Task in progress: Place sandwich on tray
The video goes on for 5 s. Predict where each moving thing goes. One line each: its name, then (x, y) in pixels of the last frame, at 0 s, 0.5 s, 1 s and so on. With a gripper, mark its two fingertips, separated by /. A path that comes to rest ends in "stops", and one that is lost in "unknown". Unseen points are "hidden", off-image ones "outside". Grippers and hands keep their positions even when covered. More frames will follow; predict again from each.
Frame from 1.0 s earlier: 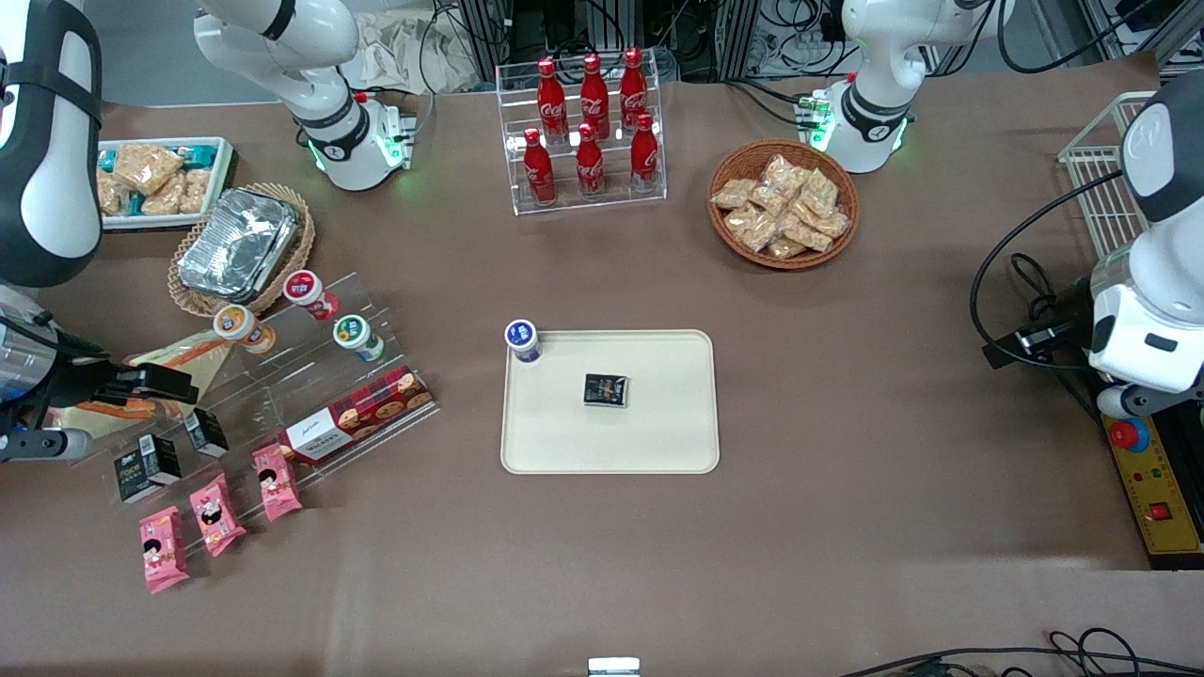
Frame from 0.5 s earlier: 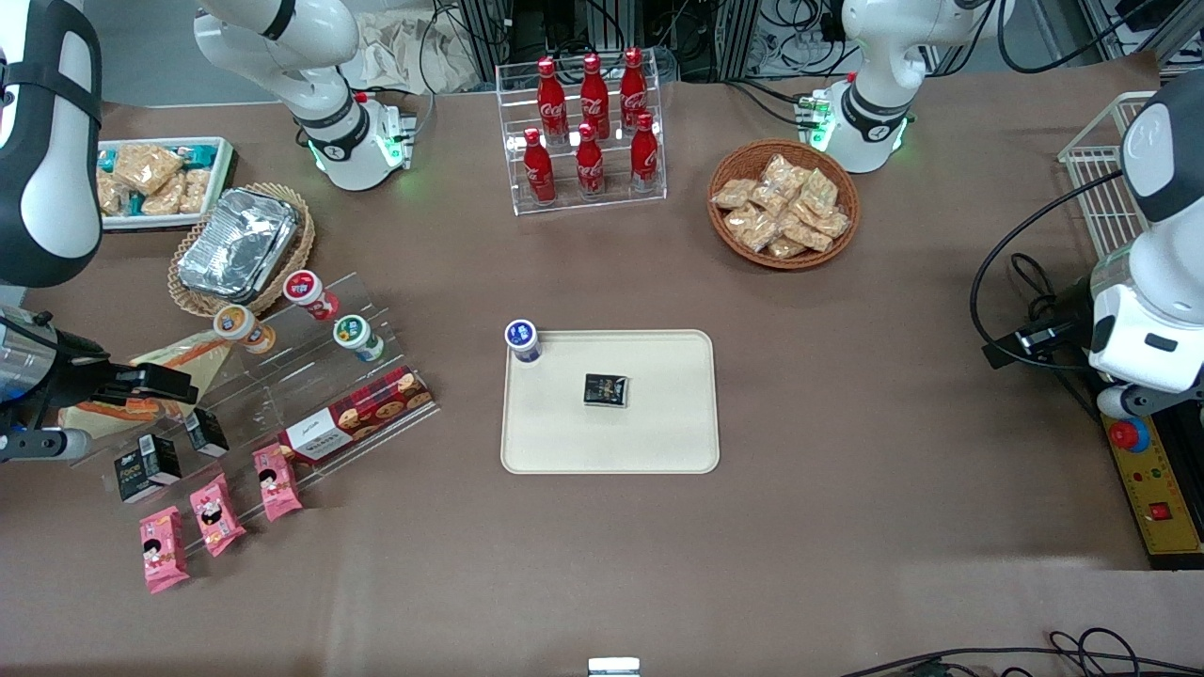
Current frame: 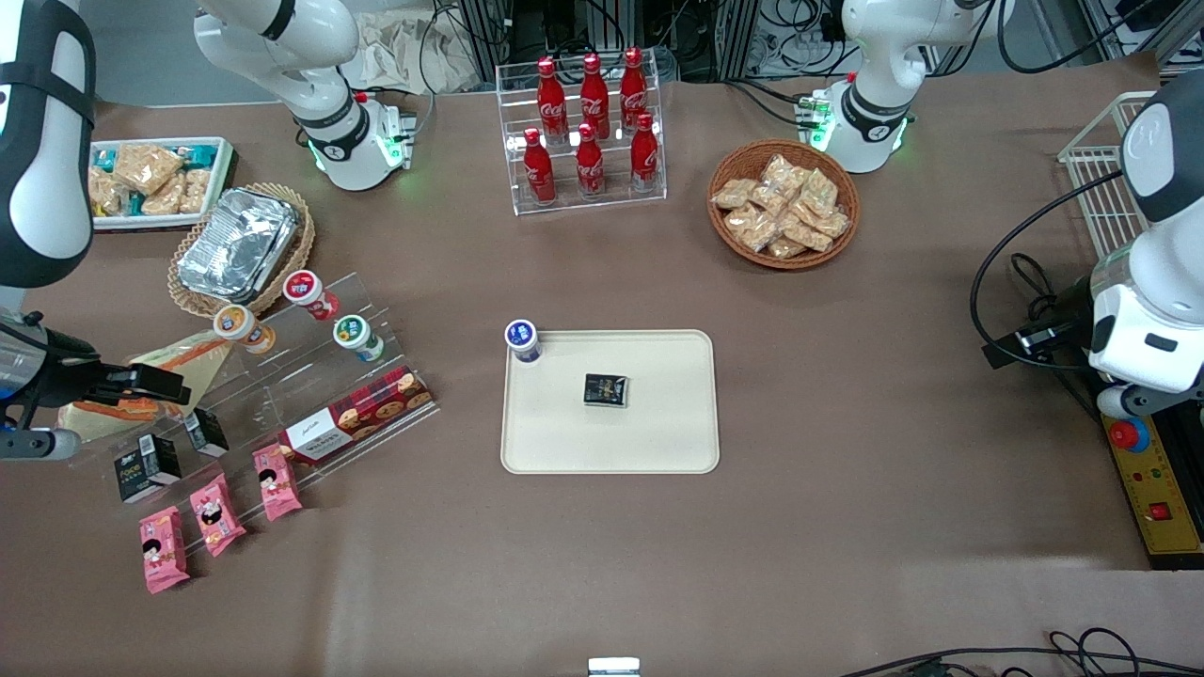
wrapped triangular sandwich: (105, 412) (105, 412) (105, 412) (105, 412) (105, 412) (107, 412) (99, 426) (89, 443) (122, 456) (230, 465) (389, 457)
gripper: (122, 398)/(186, 398) (55, 386)/(115, 399) outside/(32, 407) (30, 378)/(41, 421) (76, 381)/(82, 424) (91, 389)/(94, 424) (92, 397)/(96, 425) (83, 414)/(91, 430) (71, 436)/(90, 446) (179, 445)/(207, 438) (387, 416)/(415, 395)

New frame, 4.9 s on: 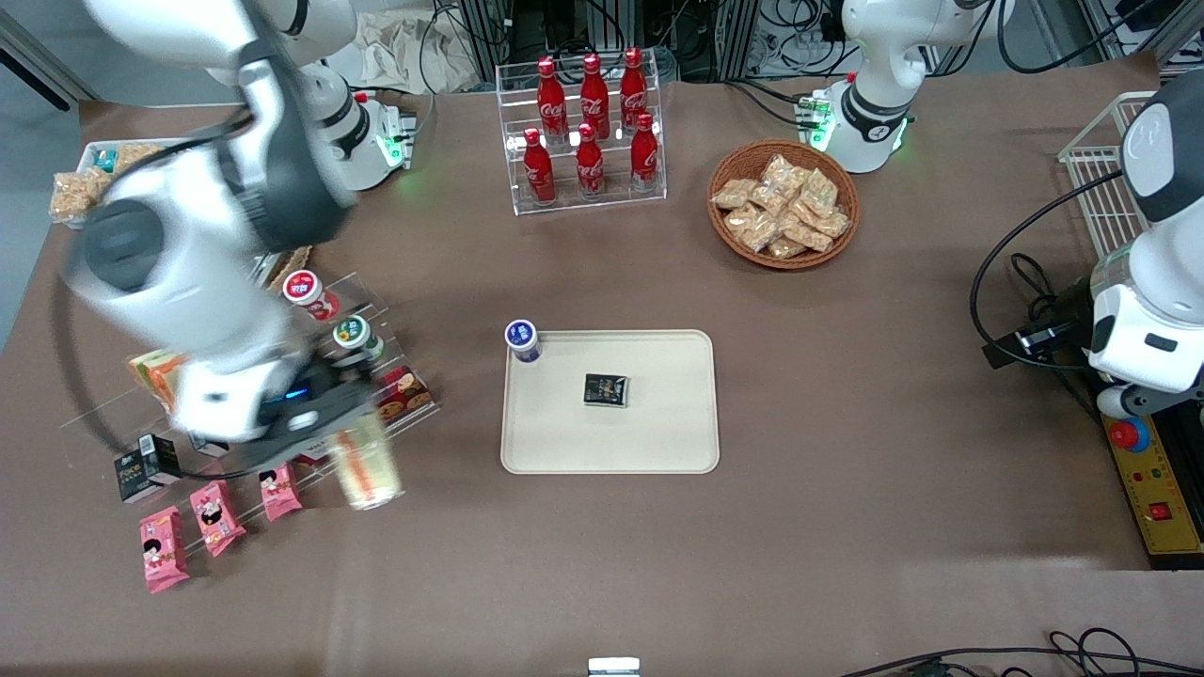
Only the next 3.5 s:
wrapped triangular sandwich: (363, 459) (485, 452) (561, 444) (571, 437) stops
gripper: (340, 427)/(370, 408) (493, 419)/(513, 396) (533, 444)/(542, 420) (556, 436)/(557, 411) (565, 438)/(568, 393) (530, 439)/(547, 386) (361, 458)/(415, 416) (248, 446)/(313, 416)

